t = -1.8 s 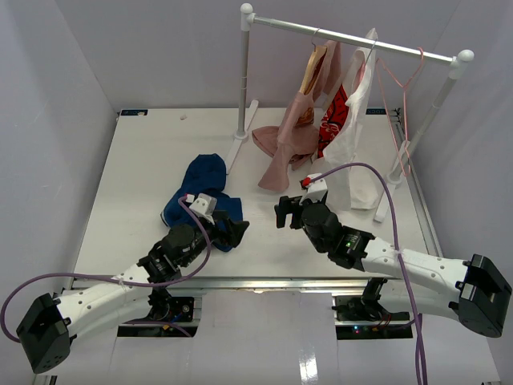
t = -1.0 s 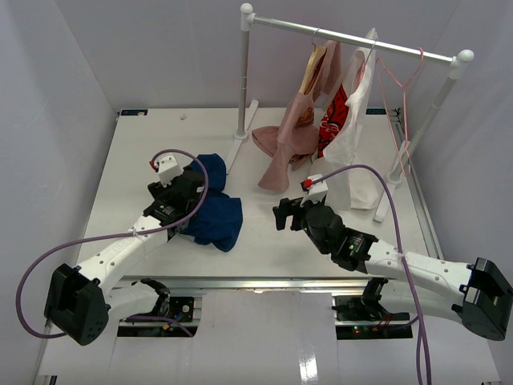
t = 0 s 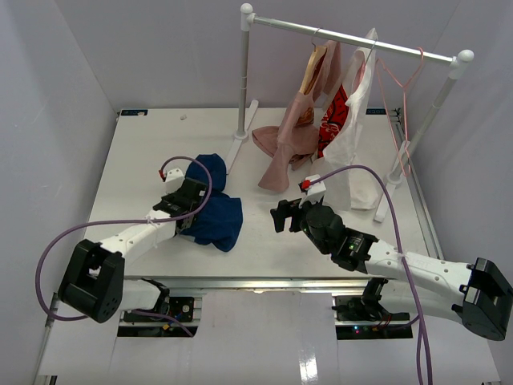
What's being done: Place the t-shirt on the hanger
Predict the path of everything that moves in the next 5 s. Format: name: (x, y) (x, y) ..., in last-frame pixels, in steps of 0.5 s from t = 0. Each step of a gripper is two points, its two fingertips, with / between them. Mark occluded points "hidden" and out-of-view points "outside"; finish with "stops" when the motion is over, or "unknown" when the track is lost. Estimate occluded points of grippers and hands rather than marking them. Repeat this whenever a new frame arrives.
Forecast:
blue t-shirt: (204, 205) (223, 208) (234, 213) (242, 217) (242, 217) (239, 214) (233, 209) (226, 202) (219, 195) (214, 196) (220, 211)
robot's left gripper: (180, 210)/(180, 210) (243, 210)/(243, 210) (254, 220)/(264, 223) (207, 193)/(224, 189) (194, 213)/(208, 205) (206, 214)/(210, 211) (193, 199)/(193, 199) (175, 188)/(175, 188) (151, 172)/(151, 172) (154, 164)/(154, 164) (168, 197)/(168, 197)
robot's right gripper: (272, 210)/(295, 202) (272, 210)/(296, 202) (273, 209)/(297, 202) (264, 209)/(286, 199) (229, 196)/(246, 185) (237, 204)/(244, 199) (241, 178)/(241, 178) (251, 161)/(251, 161) (262, 153)/(262, 153) (258, 156)/(258, 156) (265, 189)/(265, 189)

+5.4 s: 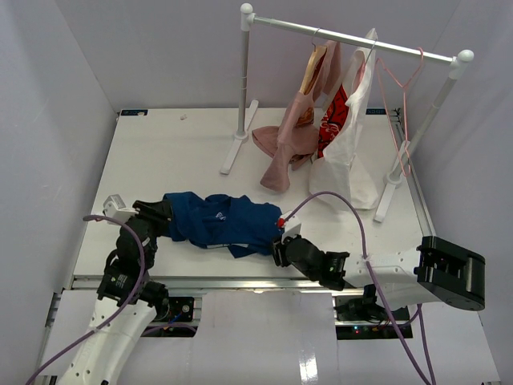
robot's left gripper: (160, 207)/(167, 199) (173, 200)/(181, 193) (176, 207)/(183, 201) (178, 205)/(186, 200) (179, 205)/(188, 199) (187, 209)/(196, 205) (190, 205)/(200, 202) (191, 212)/(200, 210) (188, 218)/(197, 216) (187, 215)/(198, 212) (192, 216)/(192, 216)
robot's right gripper: (269, 246)/(277, 241) (237, 215)/(247, 210) (229, 203)/(239, 199) (228, 205)/(236, 202) (238, 201)/(238, 201) (241, 191)/(241, 191) (241, 188)/(241, 188) (241, 187)/(241, 187) (240, 187)/(240, 187) (238, 188)/(238, 188) (236, 188)/(236, 188)

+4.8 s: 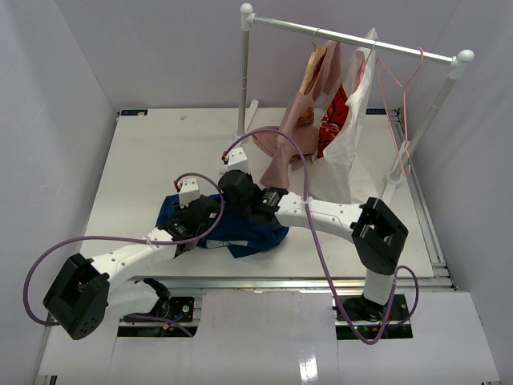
robot's left gripper: (188, 216)/(200, 214) (192, 211)/(192, 211) (204, 199)/(204, 199) (201, 205)/(201, 205) (197, 200)/(197, 200) (205, 202)/(205, 202) (200, 205)/(200, 205) (207, 206)/(207, 206) (211, 208)/(211, 208) stops
robot's right gripper: (236, 187)/(236, 187) (240, 189)/(240, 189) (252, 191)/(252, 191) (254, 190)/(254, 190) (253, 188)/(253, 188) (248, 190)/(260, 185) (262, 151)/(283, 143) (368, 100)/(393, 102) (389, 127)/(412, 131) (386, 140)/(403, 143) (393, 138)/(394, 138)

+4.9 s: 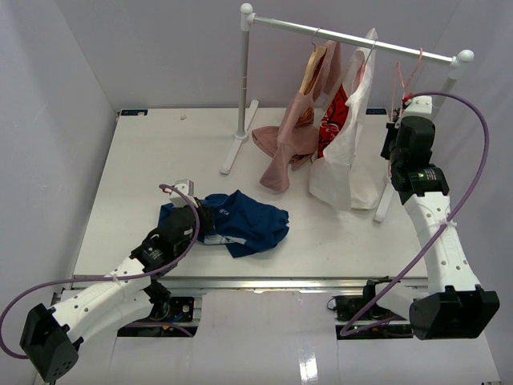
pink wire hanger: (399, 110) (409, 94) (428, 108) (397, 107) (377, 92) (355, 90) (315, 107) (264, 147) (277, 190) (270, 203) (264, 211)
white t-shirt with red print: (346, 132) (346, 132) (346, 132) (343, 133) (335, 134) (330, 135) stops
robot's left gripper: (212, 208)/(212, 208) (212, 208)/(212, 208) (212, 208)/(212, 208) (211, 208)/(211, 208) (211, 206)/(211, 206) (209, 202)/(209, 202) (209, 193)/(209, 193) (198, 191)/(198, 191) stops
robot's right gripper: (393, 140)/(395, 140) (402, 115)/(402, 115) (414, 138)/(414, 138) (390, 142)/(390, 142) (373, 127)/(373, 127) (394, 110)/(394, 110) (331, 135)/(331, 135) (287, 171)/(287, 171) (298, 212)/(298, 212) (293, 226)/(293, 226) (290, 232)/(290, 232)

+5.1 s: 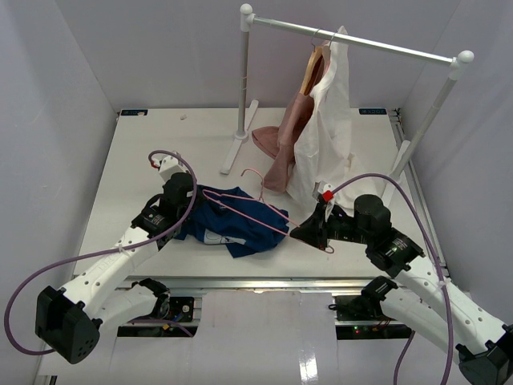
blue t-shirt: (230, 220) (229, 219) (229, 218) (233, 217) (231, 219) (230, 223) (209, 235) stops
pink wire hanger: (264, 212) (259, 215) (244, 207) (234, 197) (238, 201) (235, 215) (232, 225) (225, 220) (211, 207) (207, 204) (205, 204)
robot's left gripper: (198, 188)/(198, 188) (201, 185)/(201, 185) (216, 185)/(216, 185) (224, 187)/(224, 187) (203, 177)/(216, 182) (213, 189)/(222, 206) (226, 221)/(226, 221) (221, 223)/(221, 223) (204, 207)/(204, 207) (198, 207)/(198, 207) (197, 208)/(197, 208)
robot's right gripper: (289, 232)/(289, 232) (285, 235)/(285, 235) (272, 228)/(272, 228) (259, 216)/(259, 216) (263, 220)/(263, 220) (263, 232)/(263, 232) (264, 238)/(264, 238) (257, 213)/(260, 200) (266, 192)/(277, 179) (237, 212)/(245, 205) (231, 209)/(238, 205)

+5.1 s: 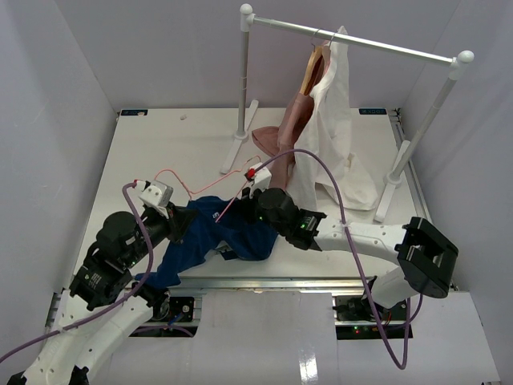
blue t-shirt: (209, 236) (220, 222) (224, 217) (224, 209) (225, 205) (221, 211) (219, 219) (218, 228) (223, 227) (226, 225) (230, 218)
pink wire hanger: (205, 204) (204, 201) (207, 195) (212, 182) (216, 175) (218, 183) (225, 196) (232, 208) (236, 212) (237, 205) (251, 184)
robot's left gripper: (196, 209)/(196, 209) (191, 212)/(191, 212) (192, 206)/(192, 206) (195, 192)/(195, 192) (198, 187)/(198, 187) (202, 187)/(202, 187) (214, 201)/(214, 201) (222, 209)/(222, 209) (227, 216)/(227, 216) (221, 207)/(221, 207) (186, 194)/(192, 198)
robot's right gripper: (237, 201)/(237, 201) (257, 155)/(257, 155) (265, 145)/(265, 145) (271, 131)/(271, 131) (274, 130)/(274, 130) (255, 141)/(255, 141) (239, 166)/(239, 166) (235, 202)/(240, 192) (223, 199)/(228, 180) (217, 186)/(217, 185) (242, 166)/(242, 165)

